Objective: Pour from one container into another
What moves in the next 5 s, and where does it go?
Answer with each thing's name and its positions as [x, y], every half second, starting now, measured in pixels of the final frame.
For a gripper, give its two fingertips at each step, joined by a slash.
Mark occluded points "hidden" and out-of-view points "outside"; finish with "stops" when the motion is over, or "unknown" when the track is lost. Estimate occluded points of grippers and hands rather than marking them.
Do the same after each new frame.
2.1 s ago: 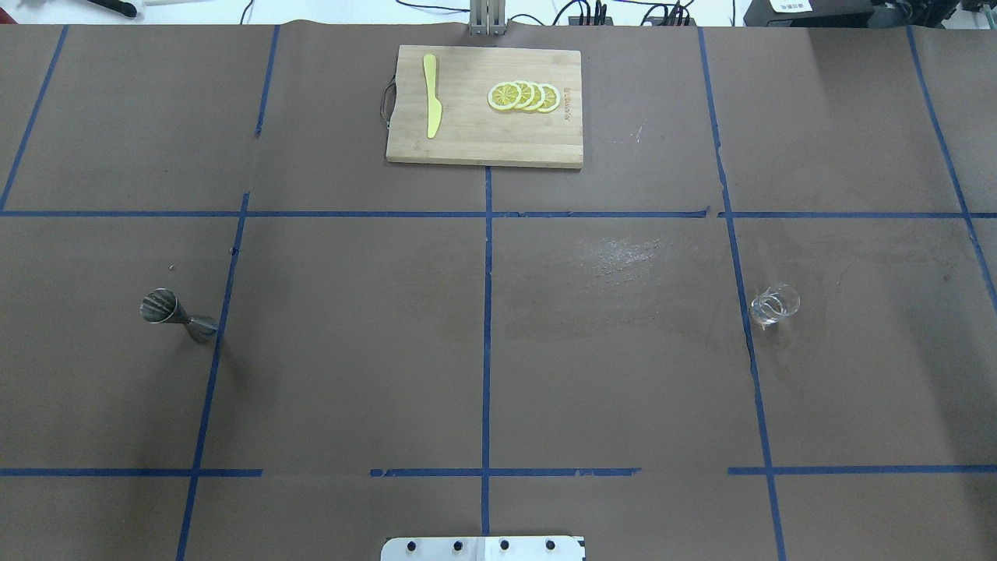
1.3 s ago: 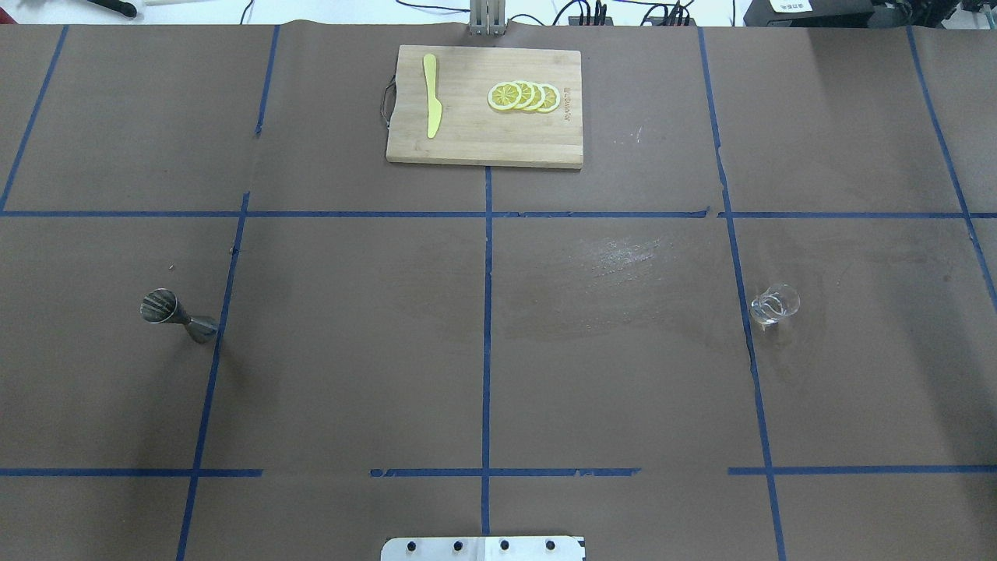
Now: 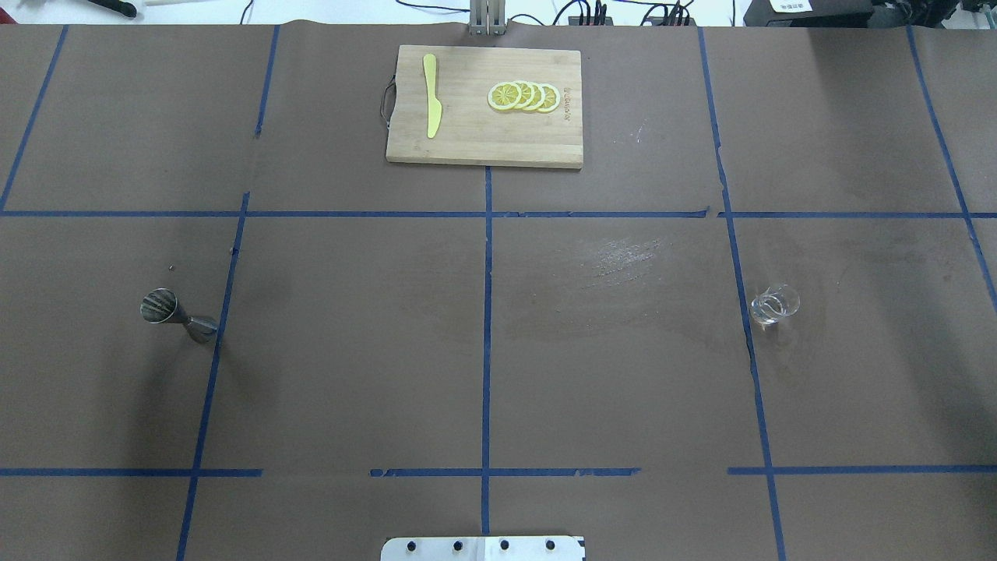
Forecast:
robot's left gripper: outside outside outside/[16, 155] [75, 191]/[130, 204] [113, 240]/[172, 250] [119, 274]/[179, 283] [133, 298]/[191, 307] [156, 305]/[210, 313] [164, 306]/[212, 313] [170, 305]/[202, 309] [172, 304]/[201, 308]

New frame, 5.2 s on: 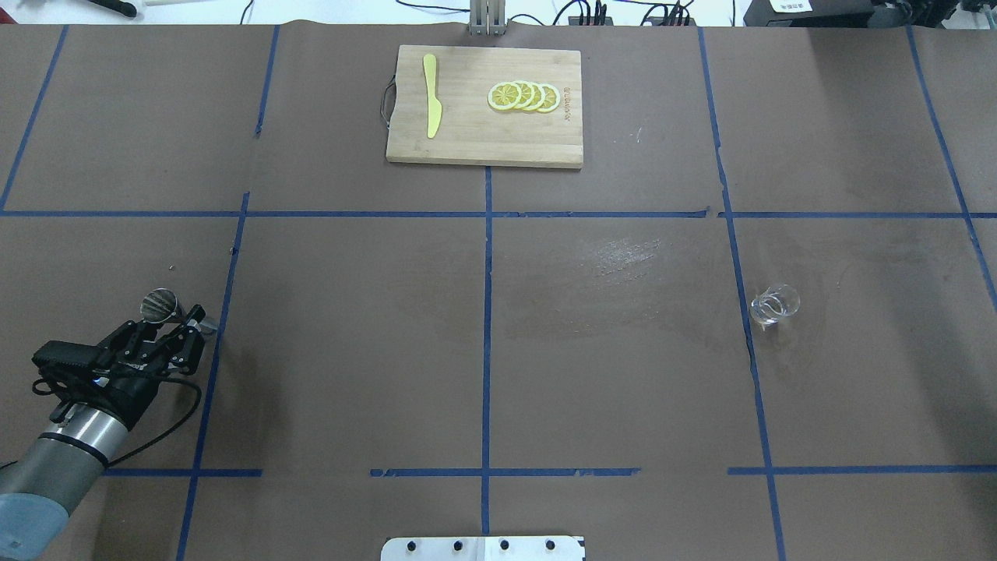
steel jigger: [178, 316] [178, 316] [177, 316] [174, 313] [167, 309] [178, 316] [203, 319] [245, 310] [330, 280] [428, 250] [506, 253]
robot's left gripper: [172, 305]/[201, 308] [172, 306]/[201, 310] [178, 308]/[200, 311] [183, 308]/[196, 310] [176, 304]/[188, 307] [189, 308]/[200, 314] [216, 307]/[225, 317] [254, 306]/[261, 320] [348, 274]/[353, 288] [438, 252]/[444, 266] [518, 256]/[523, 270]

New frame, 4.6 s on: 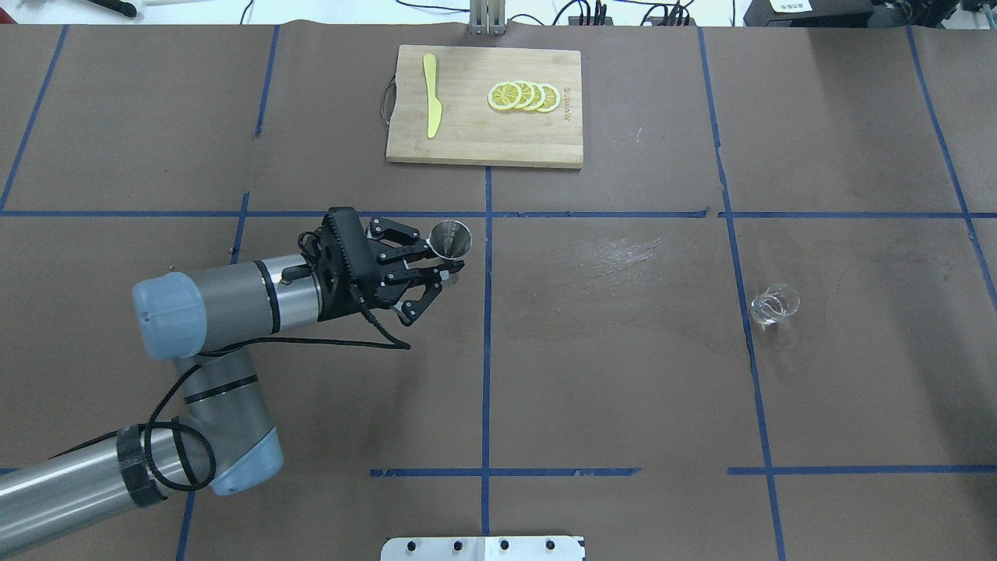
steel jigger: [450, 245] [524, 256] [536, 267] [536, 265] [534, 261] [531, 260] [530, 259] stops
robot's left gripper: [459, 250]/[465, 264] [529, 263]/[534, 277] [539, 278]/[542, 292] [537, 272]/[540, 287] [534, 268]/[537, 283] [532, 264]/[535, 279] [531, 265]/[535, 280] stops
robot's right gripper: outside outside outside outside [881, 172]/[944, 183] [782, 224]/[846, 231] [762, 268]/[827, 272] [759, 280]/[823, 284] [749, 284]/[810, 288] [748, 291]/[808, 295] [749, 294]/[806, 298]

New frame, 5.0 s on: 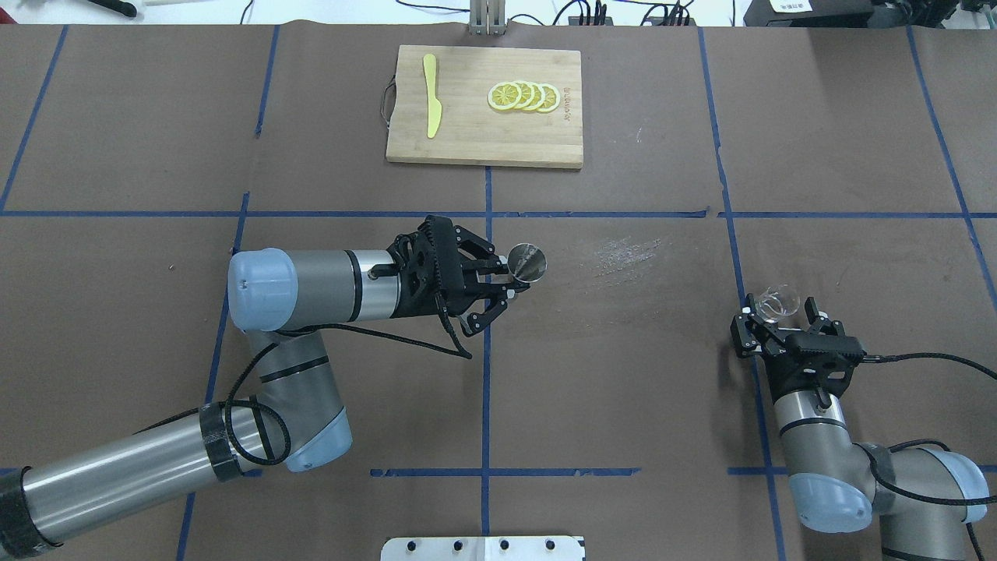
small clear glass cup: [774, 305] [780, 307] [782, 305] [779, 301] [773, 294] [765, 283] [740, 264] [693, 248] [662, 232] [639, 219] [613, 218]
robot's right gripper: [749, 294]/[806, 298] [753, 296]/[801, 298] [757, 296]/[796, 298] [760, 295]/[792, 296] [752, 289]/[785, 290] [742, 275]/[775, 275] [719, 256]/[753, 250] [665, 241]/[700, 232] [638, 228]/[674, 217] [620, 211]/[657, 200] [599, 210]/[637, 196]

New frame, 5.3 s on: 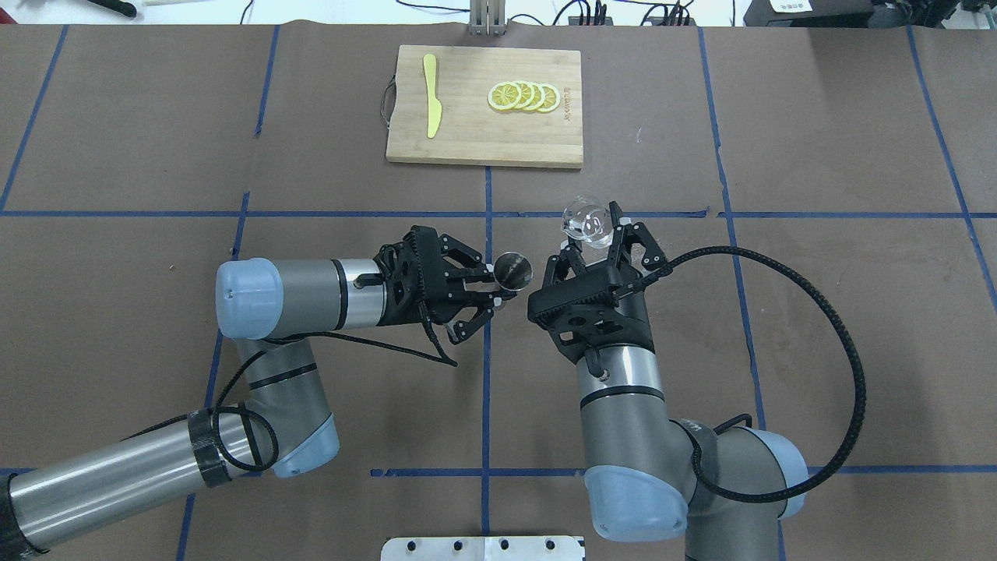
small clear glass cup: [586, 221] [569, 228] [561, 241] [556, 250] [554, 255] [547, 255] stops
robot's right gripper: [575, 217]/[612, 202] [563, 222]/[597, 204] [556, 237]/[587, 218] [553, 245]/[584, 225] [551, 249]/[581, 230] [540, 247]/[569, 226] [541, 248]/[567, 227] [543, 248]/[567, 227] [545, 247]/[566, 225] stops

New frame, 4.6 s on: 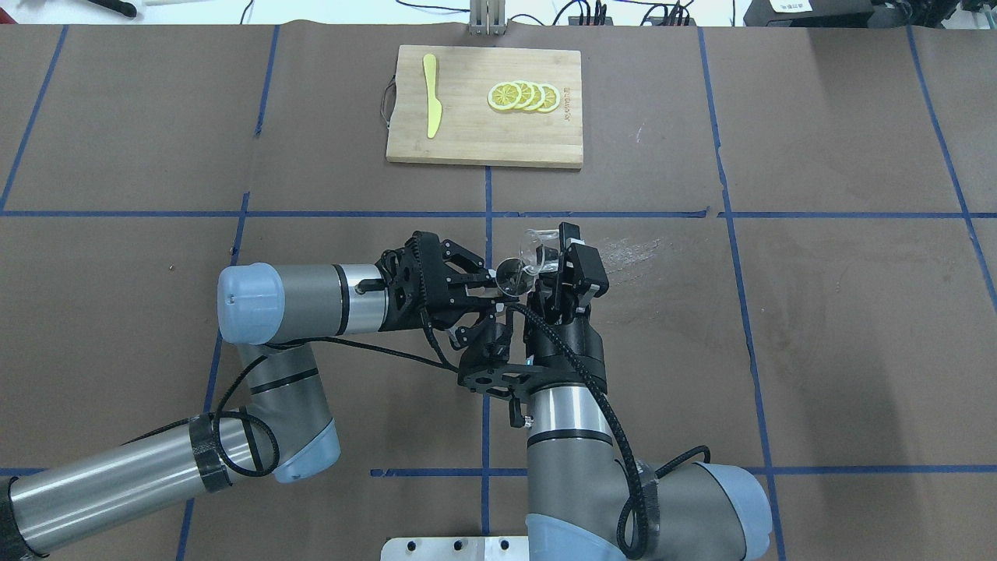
small clear glass cup: [542, 252] [542, 251] [542, 249] [542, 249] [542, 249] [539, 246] [538, 241] [543, 232] [556, 219] [580, 195] [601, 171]
robot's right gripper: [547, 245]/[566, 222] [549, 242]/[566, 218] [549, 240]/[565, 216] [549, 241]/[565, 217] [549, 241]/[565, 217] [544, 238]/[561, 214] [543, 234]/[562, 209] [543, 230]/[565, 204] [545, 224]/[575, 200] [574, 197]/[607, 175] [592, 171]/[628, 150]

